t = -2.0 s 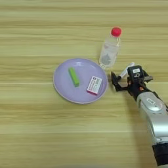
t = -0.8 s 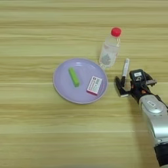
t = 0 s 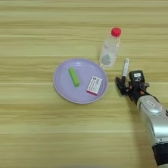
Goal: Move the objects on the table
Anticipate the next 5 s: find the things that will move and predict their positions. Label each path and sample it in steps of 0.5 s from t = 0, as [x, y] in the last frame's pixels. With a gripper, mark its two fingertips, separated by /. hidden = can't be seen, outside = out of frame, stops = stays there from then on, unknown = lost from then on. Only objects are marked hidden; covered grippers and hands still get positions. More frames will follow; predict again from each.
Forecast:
white marker with black cap: [125, 72] [127, 72] [126, 71] [142, 76] [156, 81] [159, 82] stops
black robot gripper: [117, 77]/[136, 73] [119, 76]/[132, 74] [125, 76]/[130, 75] [141, 81]/[147, 80] [156, 86]/[162, 84] [151, 82]/[164, 81] [140, 77]/[162, 76] [129, 71]/[160, 71] [115, 63]/[143, 61] [104, 55]/[129, 51] [101, 50]/[125, 47]

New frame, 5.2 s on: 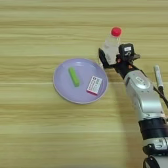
clear bottle with red cap: [110, 49] [110, 49] [110, 49] [110, 49] [117, 51] [132, 57] [143, 62] stops
black robot gripper: [99, 48]/[123, 45] [97, 47]/[121, 43] [99, 45]/[120, 42] [101, 44]/[119, 42] [108, 47]/[126, 45] [122, 52]/[141, 51] [132, 58]/[153, 58] [128, 66]/[155, 66] [126, 73]/[157, 73] [120, 81]/[150, 80] [112, 85]/[138, 82]

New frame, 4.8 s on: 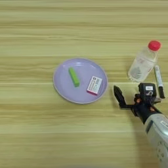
green rectangular stick: [74, 77] [74, 77] [74, 77] [74, 77] [74, 77] [74, 77] [74, 77] [75, 76] [78, 71] [85, 61] [92, 52]
black robot gripper: [114, 86]/[142, 83] [108, 84]/[133, 81] [88, 72]/[112, 66] [74, 75]/[97, 66] [65, 76]/[87, 65] [64, 78]/[84, 66] [65, 76]/[81, 67] [68, 75]/[77, 70] [73, 70]/[78, 66] [79, 60]/[86, 57] [86, 50]/[93, 47]

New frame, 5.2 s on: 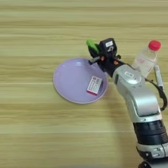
green rectangular stick: [94, 48] [133, 21] hidden hidden [167, 83] [167, 82] [167, 82] [167, 82] [167, 82] [167, 82] hidden
black robot gripper: [88, 46]/[96, 44] [126, 17]/[136, 15] outside outside [166, 79]/[167, 78] [165, 78]/[167, 77] [163, 76]/[167, 75] [160, 73]/[167, 73] [155, 73]/[167, 72] [139, 78]/[166, 74] [129, 71]/[156, 67]

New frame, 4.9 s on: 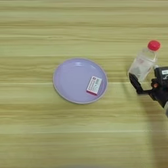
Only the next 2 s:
clear bottle with red cap: [144, 62] [144, 62] [136, 61] [128, 61] [123, 60]
black robot gripper: [129, 73]/[156, 68] [128, 64]/[154, 61] [121, 60]/[145, 58] [115, 57]/[136, 56] [111, 55]/[131, 54]

